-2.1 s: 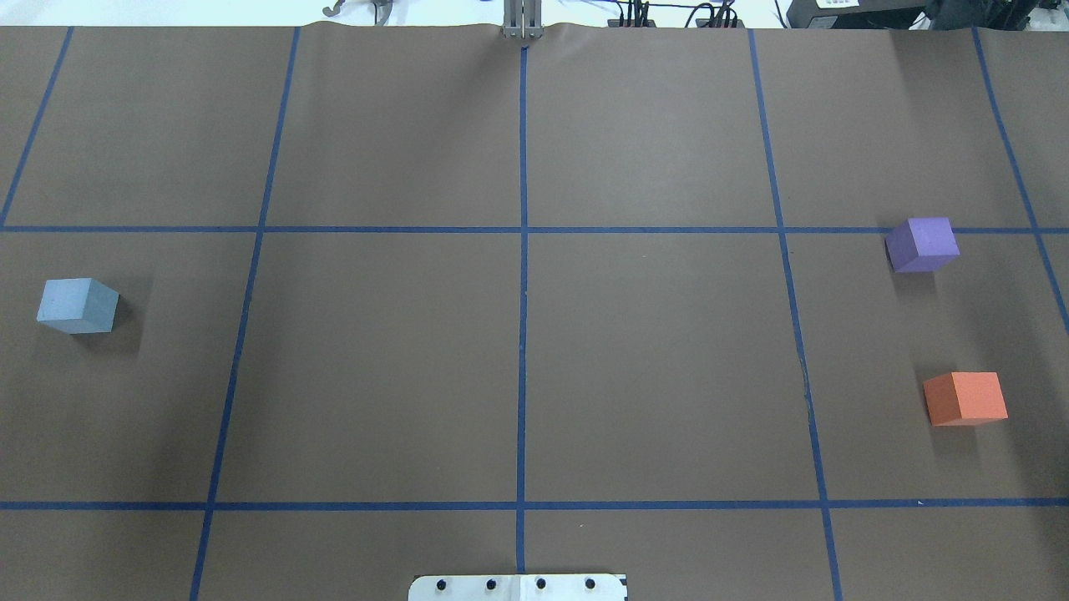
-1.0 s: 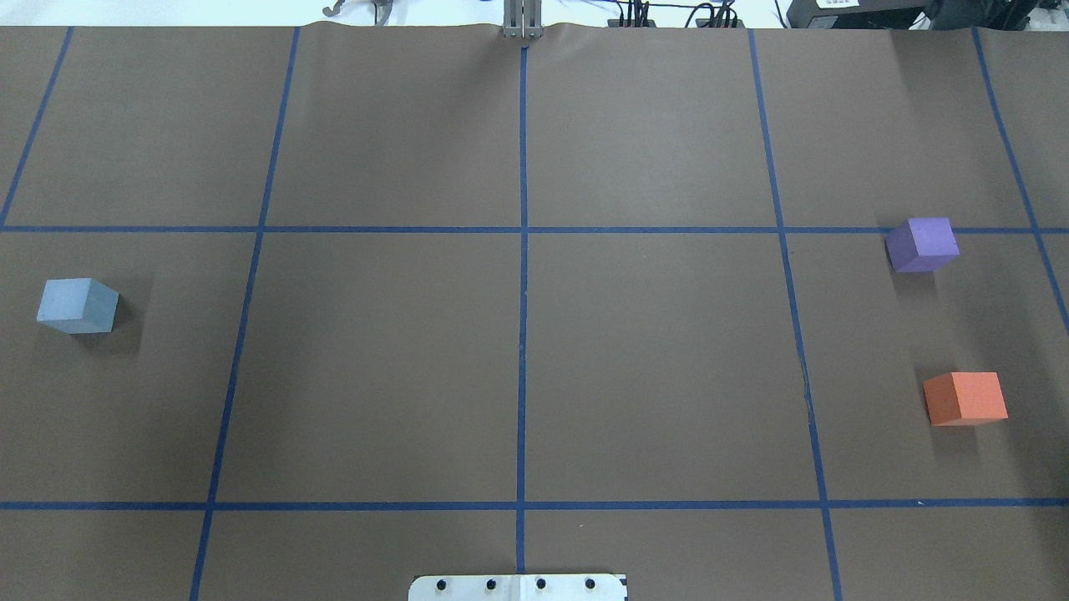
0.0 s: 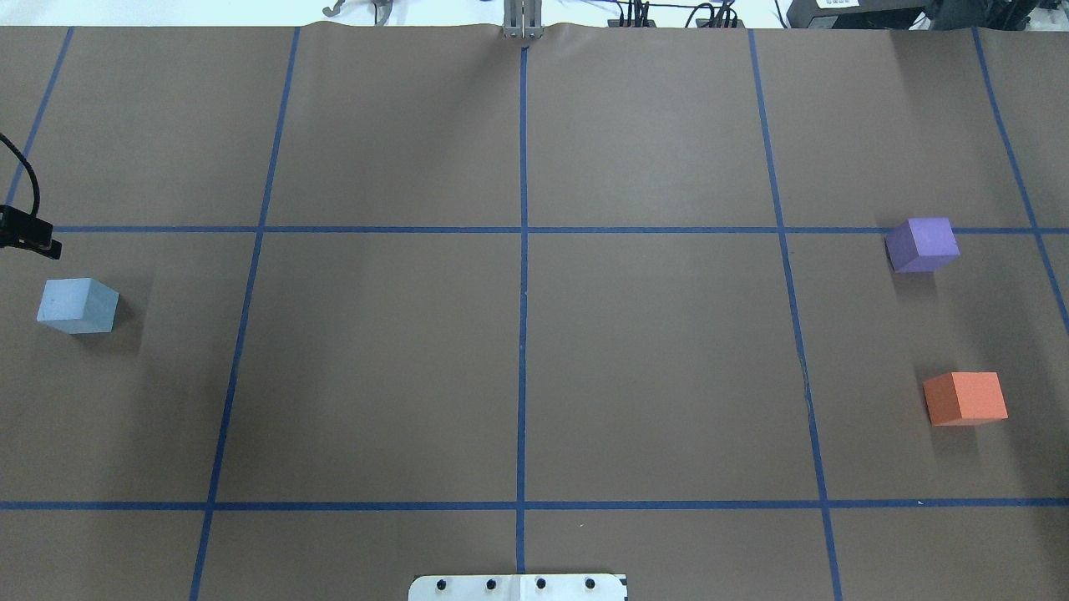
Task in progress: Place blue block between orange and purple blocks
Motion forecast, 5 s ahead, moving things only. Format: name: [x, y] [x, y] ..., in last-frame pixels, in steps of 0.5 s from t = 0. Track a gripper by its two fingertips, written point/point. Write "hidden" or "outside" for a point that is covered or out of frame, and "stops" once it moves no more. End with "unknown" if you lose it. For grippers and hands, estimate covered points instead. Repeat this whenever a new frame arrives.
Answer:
light blue block: [78, 305] [78, 305] [78, 305] [78, 305] [78, 305] [80, 303] [85, 297] [157, 263] [333, 264] [487, 279] [523, 290]
robot's left gripper: outside/[54, 251] [20, 278]/[86, 281] [41, 291]/[102, 293] [38, 298]/[99, 299] [41, 299]/[102, 301] [47, 305]/[106, 307] [65, 300]/[104, 302] [122, 251]/[165, 252] [321, 264]/[365, 260] [462, 278]/[504, 274] [503, 290]/[543, 289]

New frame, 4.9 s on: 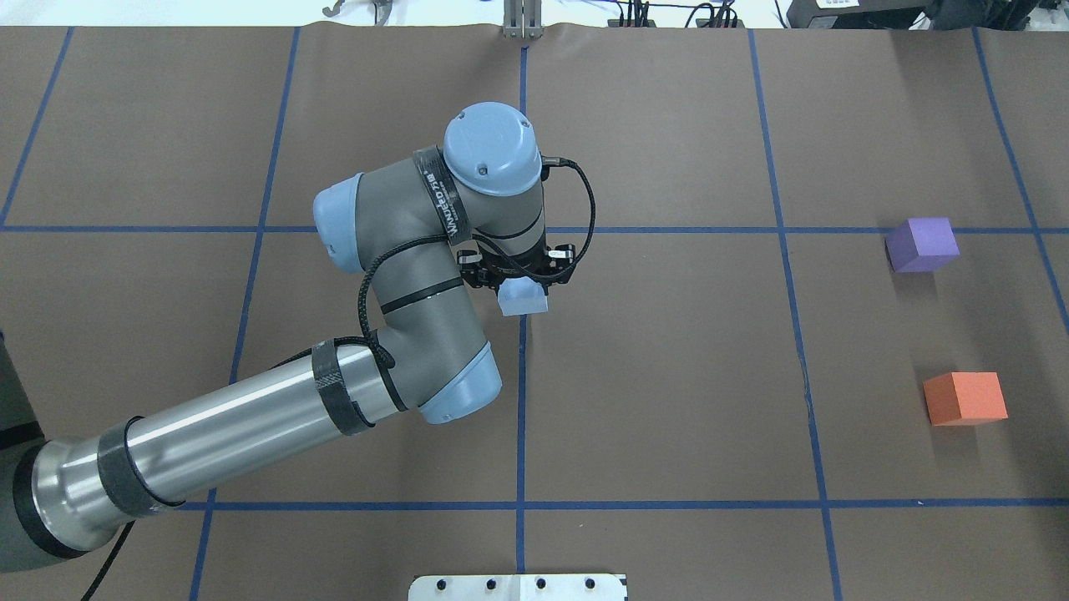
robot's left gripper: [501, 289]/[541, 288] [503, 299]/[542, 300] [493, 294]/[552, 294] [480, 255]/[549, 252] [369, 213]/[444, 218] [220, 198]/[297, 210] [111, 179]/[188, 201] [49, 162]/[127, 190] stops
robot's right gripper: outside outside outside outside [915, 144]/[984, 154] [681, 187]/[761, 192] [567, 235]/[642, 233] [505, 272]/[572, 267] [492, 285]/[556, 279] [490, 294]/[551, 287] [492, 307]/[547, 300]

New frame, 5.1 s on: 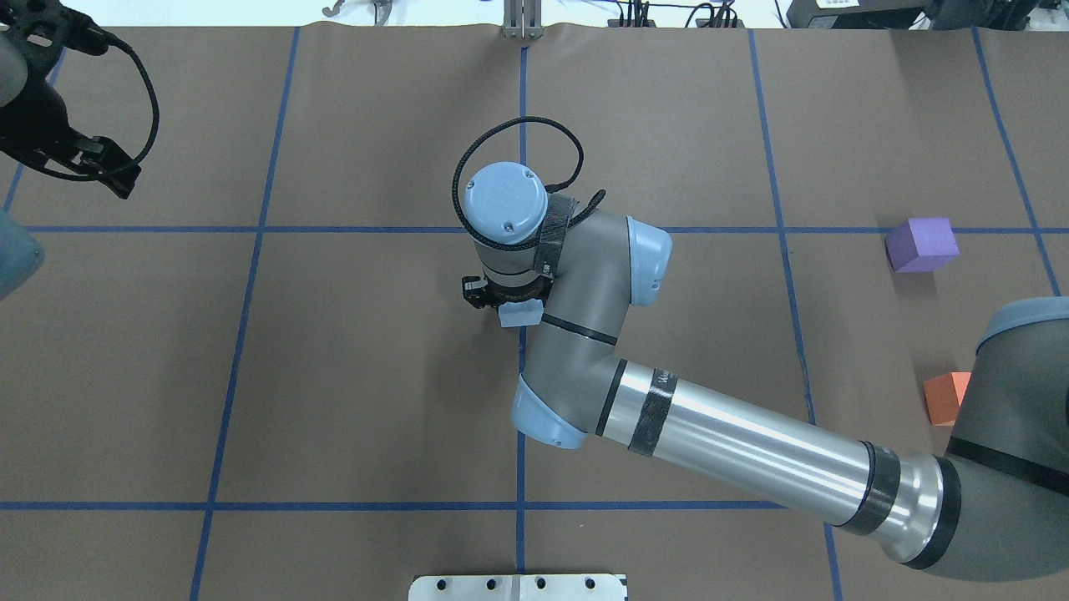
light blue block: [521, 299] [554, 270] [679, 256] [857, 259] [1026, 263] [1024, 282] [975, 304] [950, 310] stops
robot's left gripper: [46, 162]/[125, 190] [47, 163]/[125, 191] [14, 158]/[94, 183] outside/[54, 177] outside/[47, 174] stops
robot's right gripper: [494, 307]/[544, 301] [502, 278]/[545, 275] [668, 218]/[721, 218] [904, 212]/[957, 211] [992, 266]/[1042, 266] [991, 289]/[1036, 288] [941, 314]/[983, 309] [920, 319]/[960, 315] [920, 323]/[960, 320] [908, 316]/[969, 311] [957, 272]/[1023, 265]

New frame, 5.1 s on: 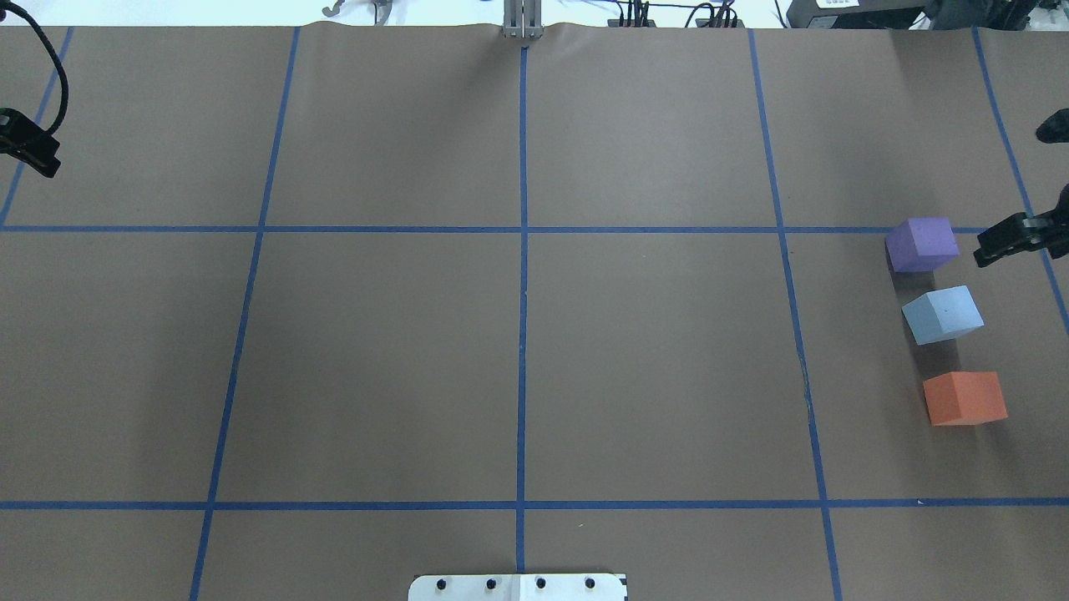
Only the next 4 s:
robot's left gripper: outside/[50, 169] outside/[14, 172] outside outside outside outside outside stops
robot's right gripper: [977, 265]/[1044, 256] outside outside outside outside outside stops

